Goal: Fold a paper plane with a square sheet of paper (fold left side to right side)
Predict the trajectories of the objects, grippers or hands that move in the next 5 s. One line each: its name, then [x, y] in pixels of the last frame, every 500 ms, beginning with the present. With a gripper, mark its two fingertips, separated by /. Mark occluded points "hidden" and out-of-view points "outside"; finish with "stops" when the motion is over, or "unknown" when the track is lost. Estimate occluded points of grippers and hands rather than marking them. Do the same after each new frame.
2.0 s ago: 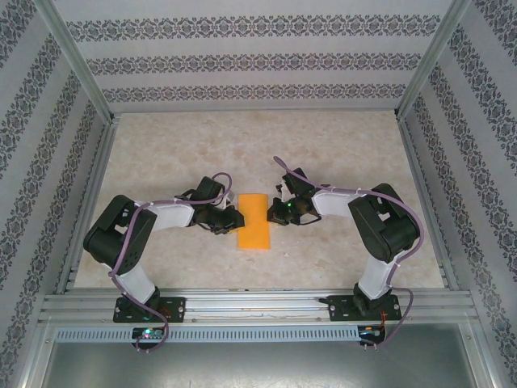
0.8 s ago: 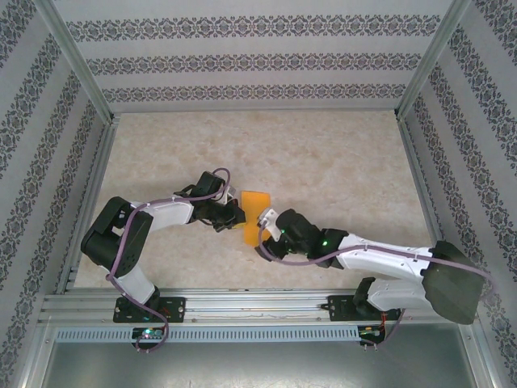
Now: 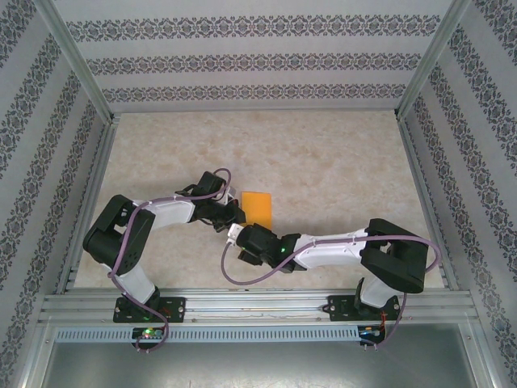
robot's left gripper: [246, 223]/[246, 223] [245, 224]/[246, 224] [237, 223]/[244, 219] [243, 206]/[246, 204] [249, 211]/[250, 211] stops
robot's right gripper: [244, 249]/[252, 232] [247, 243]/[249, 240] [249, 241]/[249, 241] [251, 241]/[251, 241] [251, 241]/[251, 241] [256, 238]/[256, 238] [262, 232]/[262, 232] [266, 229]/[266, 229] stops

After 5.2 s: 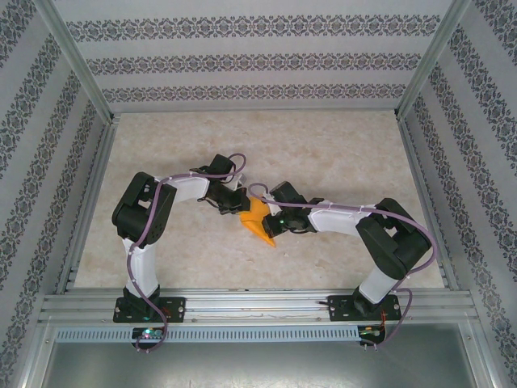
robot's left gripper: [250, 212]/[250, 212] [250, 212]/[250, 212] [250, 212]/[250, 212] [250, 212]/[250, 212] [249, 212]/[250, 212] [244, 200]/[247, 199] [244, 217]/[245, 216] [252, 219]/[253, 218] [250, 222]/[251, 222] stops

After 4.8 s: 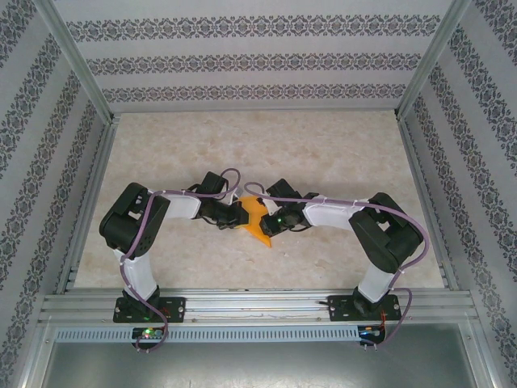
robot's right gripper: [264, 229]/[266, 228] [266, 223]/[275, 221] [263, 238]/[264, 238] [264, 242]/[265, 242] [266, 243]/[267, 243] [266, 244]/[267, 243] [259, 242]/[260, 242] [261, 244]/[262, 244] stops

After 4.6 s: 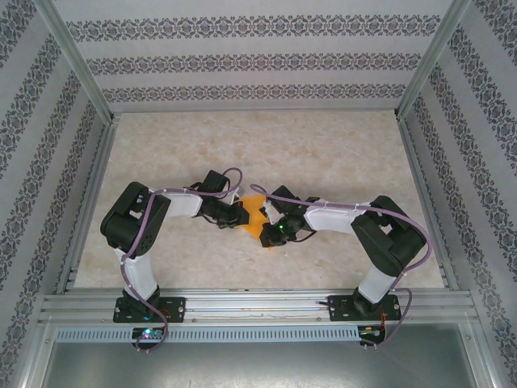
robot's left gripper: [249, 225]/[250, 224] [249, 224]/[252, 223] [244, 212]/[246, 212] [255, 229]/[256, 229] [259, 228]/[260, 228] [258, 231]/[258, 231] [251, 225]/[251, 225] [235, 211]/[236, 211] [251, 224]/[252, 224] [252, 229]/[252, 229] [252, 229]/[252, 229]

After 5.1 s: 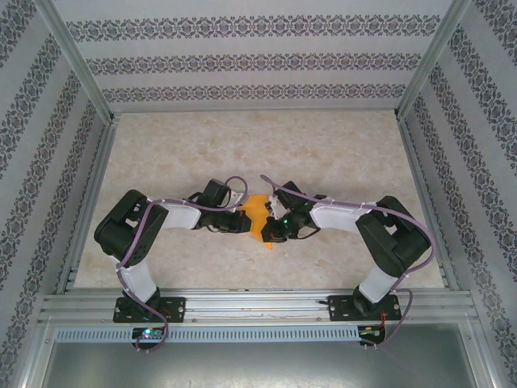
robot's left gripper: [252, 229]/[252, 229] [251, 229]/[252, 229] [251, 229]/[251, 229] [251, 229]/[251, 229] [251, 229]/[251, 229] [251, 229]/[251, 229] [251, 229]/[251, 229] [251, 229]/[251, 229] [251, 228]/[253, 228] [244, 204]/[251, 204] [230, 205]/[237, 203]
robot's right gripper: [263, 241]/[263, 241] [259, 239]/[259, 239] [262, 241]/[262, 241] [269, 247]/[269, 247] [276, 253]/[276, 253] [261, 238]/[261, 238] [255, 236]/[255, 236] [256, 237]/[256, 237] [268, 238]/[270, 238] [266, 219]/[275, 219] [264, 221]/[265, 221]

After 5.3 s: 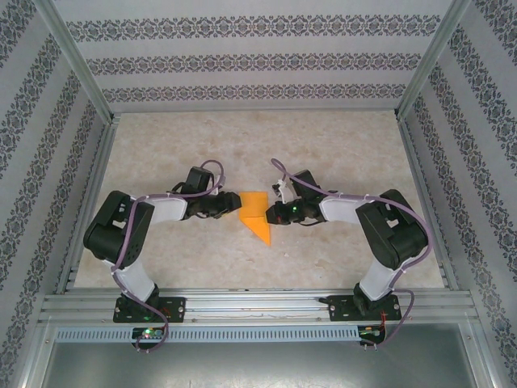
robot's left gripper: [233, 209]/[242, 205] [240, 207]/[244, 205] [245, 203]/[245, 203] [247, 200]/[248, 199] [249, 198]/[249, 198] [249, 197]/[249, 197] [249, 198]/[249, 198] [242, 195]/[248, 191] [217, 191]/[224, 186] [229, 210]/[236, 205] [247, 212]/[254, 207]
robot's right gripper: [266, 219]/[266, 219] [267, 219]/[267, 219] [272, 217]/[283, 216] [266, 233]/[278, 227] [262, 232]/[272, 225] [264, 228]/[274, 222] [268, 226]/[271, 224] [270, 225]/[270, 225] [268, 228]/[268, 228] [263, 228]/[263, 228] [263, 230]/[263, 230]

